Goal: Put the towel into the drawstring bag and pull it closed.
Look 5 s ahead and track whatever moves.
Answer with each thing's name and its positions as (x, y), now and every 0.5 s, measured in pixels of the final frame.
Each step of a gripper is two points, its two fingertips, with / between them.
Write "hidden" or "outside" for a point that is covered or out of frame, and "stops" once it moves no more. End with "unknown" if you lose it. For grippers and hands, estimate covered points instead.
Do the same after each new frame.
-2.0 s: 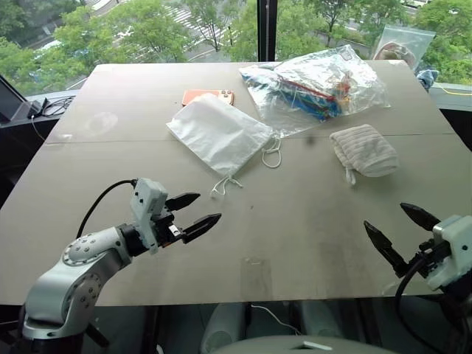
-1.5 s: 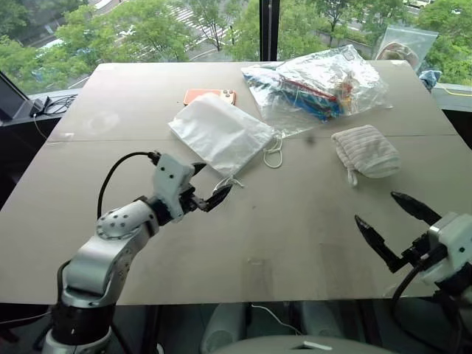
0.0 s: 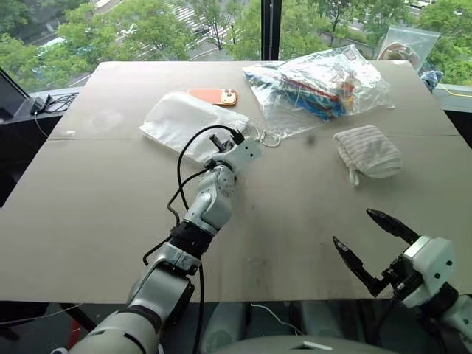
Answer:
white drawstring bag: (193, 128) (186, 130) (209, 148) (211, 151) (214, 150) (213, 142) (212, 142) (214, 137) (218, 138) (218, 140) (218, 143)
left gripper: (232, 136)/(239, 139) (214, 138)/(218, 141) (226, 168)/(227, 170) (231, 166)/(232, 168) (232, 181)/(233, 183) (220, 172)/(227, 183) (229, 163)/(235, 176) (236, 156)/(239, 161) (243, 154)/(245, 156) (244, 158)/(246, 160) (245, 162)/(247, 164)
right gripper: (333, 236)/(367, 209) (330, 233)/(364, 208) (324, 226)/(356, 199) (298, 204)/(326, 179) (271, 195)/(296, 173) (285, 220)/(306, 191) (299, 222)/(322, 194) (306, 207)/(331, 183) (320, 183)/(349, 163) (331, 167)/(359, 151) (341, 151)/(369, 139)

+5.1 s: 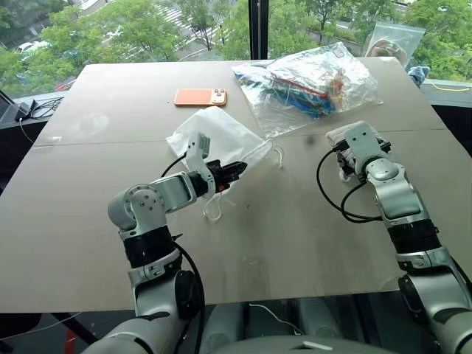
white drawstring bag: (218, 144) (218, 144) (219, 145) (220, 145) (221, 146) (221, 142) (227, 138) (227, 146) (228, 154) (241, 150) (250, 150)
beige ribbed towel: (359, 148) (359, 148) (361, 147) (369, 146) (376, 145) (342, 149) (288, 153) (277, 167) (280, 187) (295, 198) (301, 202)
left gripper: (246, 163)/(247, 165) (247, 164)/(248, 166) (248, 165)/(249, 167) (248, 166)/(249, 168) (248, 167)/(249, 169) (250, 155)/(252, 157) (257, 143)/(259, 145) (263, 159)/(264, 161) (268, 175)/(269, 177) (281, 176)/(282, 178) (284, 175)/(285, 177)
right gripper: (343, 148)/(371, 136) (361, 140)/(372, 135) (370, 135)/(372, 133) (367, 139)/(370, 137) (364, 142)/(368, 140) (339, 143)/(342, 141) (294, 146)/(297, 144) (284, 158)/(286, 157) (285, 178)/(287, 176) (295, 187)/(297, 185) (285, 195)/(286, 193)

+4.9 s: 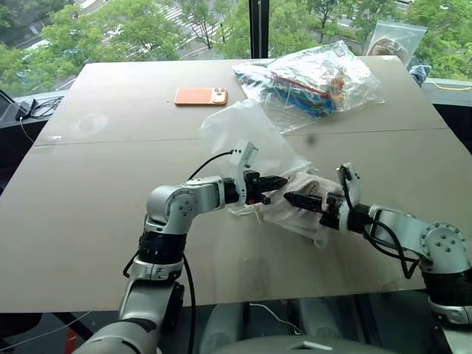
white drawstring bag: (251, 150) (246, 150) (248, 154) (233, 142) (218, 131) (211, 131) (201, 133) (218, 124) (210, 97) (214, 118) (219, 139)
beige ribbed towel: (301, 203) (299, 197) (291, 198) (276, 184) (262, 170) (252, 160) (246, 152) (246, 168) (252, 138) (245, 149) (236, 161)
left gripper: (287, 179)/(288, 181) (272, 159)/(273, 161) (273, 167)/(274, 169) (276, 164)/(277, 167) (280, 162)/(280, 164) (273, 166)/(273, 168) (264, 170)/(265, 172) (267, 126)/(268, 128) (252, 157)/(253, 159) (255, 162)/(256, 164) (258, 169)/(259, 171)
right gripper: (284, 196)/(285, 194) (288, 192)/(291, 190) (281, 198)/(283, 196) (268, 183)/(271, 181) (256, 167)/(258, 165) (247, 161)/(249, 159) (242, 155)/(244, 153) (239, 166)/(241, 164) (253, 148)/(255, 146) (245, 154)/(248, 151) (236, 160)/(239, 157)

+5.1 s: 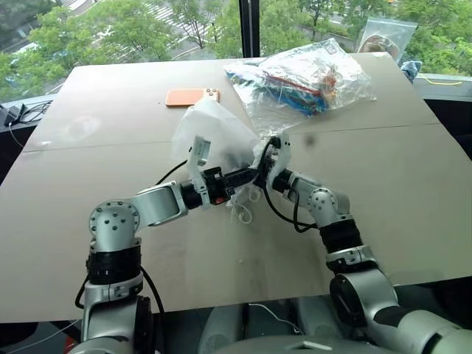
white drawstring bag: (220, 144) (221, 145) (216, 146) (213, 146) (209, 147) (206, 147) (205, 147) (206, 146) (197, 144) stops
beige ribbed towel: (235, 164) (235, 153) (230, 154) (227, 155) (224, 157) (223, 157) (221, 159) (221, 161) (216, 155) stops
left gripper: (259, 170)/(260, 173) (236, 139)/(237, 142) (231, 135)/(232, 137) (227, 139)/(227, 141) (223, 143)/(223, 145) (221, 145)/(221, 147) (219, 148)/(220, 150) (217, 148)/(218, 150) (175, 169)/(189, 175) (170, 209)/(184, 217) (180, 197)/(195, 201)
right gripper: (234, 161)/(237, 158) (233, 170)/(252, 159) (260, 163)/(281, 147) (262, 160)/(273, 150) (268, 158)/(273, 152) (267, 154)/(271, 149) (266, 153)/(271, 149) (277, 152)/(280, 150) (271, 170)/(274, 166) (251, 162)/(265, 149) (255, 157)/(261, 153)

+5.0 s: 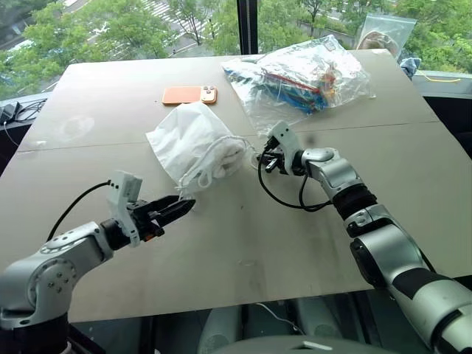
white drawstring bag: (197, 144) (197, 144) (196, 138) (195, 131) (205, 71) (244, 41) (354, 104) (347, 89) (300, 73) (290, 80) (292, 100)
beige ribbed towel: (216, 155) (216, 155) (208, 148) (198, 140) (209, 74) (246, 41) (336, 116) (329, 112) (287, 102) (276, 110) (283, 122)
left gripper: (180, 197)/(195, 201) (195, 204)/(196, 205) (164, 163)/(166, 165) (124, 115)/(125, 118) (97, 38)/(100, 41) outside outside (176, 69)/(179, 71) (220, 128)/(221, 130) (214, 139)/(215, 141) (214, 140)/(215, 142)
right gripper: (255, 157)/(261, 153) (260, 157)/(262, 155) (270, 142)/(272, 140) (282, 123)/(284, 121) (313, 55)/(315, 53) outside outside outside outside outside outside

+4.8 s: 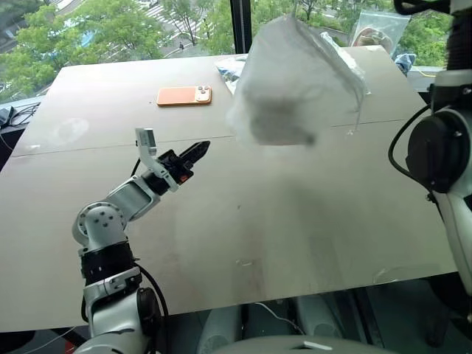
white drawstring bag: (296, 86) (286, 122) (288, 131) (288, 127) (288, 123) (294, 111) (333, 123) (343, 124) (305, 145) (275, 173) (265, 186)
beige ribbed towel: (280, 118) (286, 127) (286, 131) (287, 128) (287, 125) (292, 116) (316, 145) (325, 145) (299, 162) (275, 181) (265, 190)
left gripper: (209, 141)/(210, 143) (222, 139)/(223, 141) (285, 166)/(305, 182) (283, 155)/(297, 166) (281, 144)/(288, 151) (271, 118)/(273, 120) (192, 22)/(195, 24) (190, 27)/(193, 30) (231, 86)/(232, 90) (220, 124)/(221, 128) (214, 148)/(215, 150)
right gripper: outside (392, 91)/(395, 89) (379, 138)/(381, 136) (398, 112)/(400, 110) (417, 87)/(419, 85) (443, 50)/(445, 48) outside outside (303, 131)/(305, 128) (300, 173)/(301, 169) (295, 198)/(302, 194)

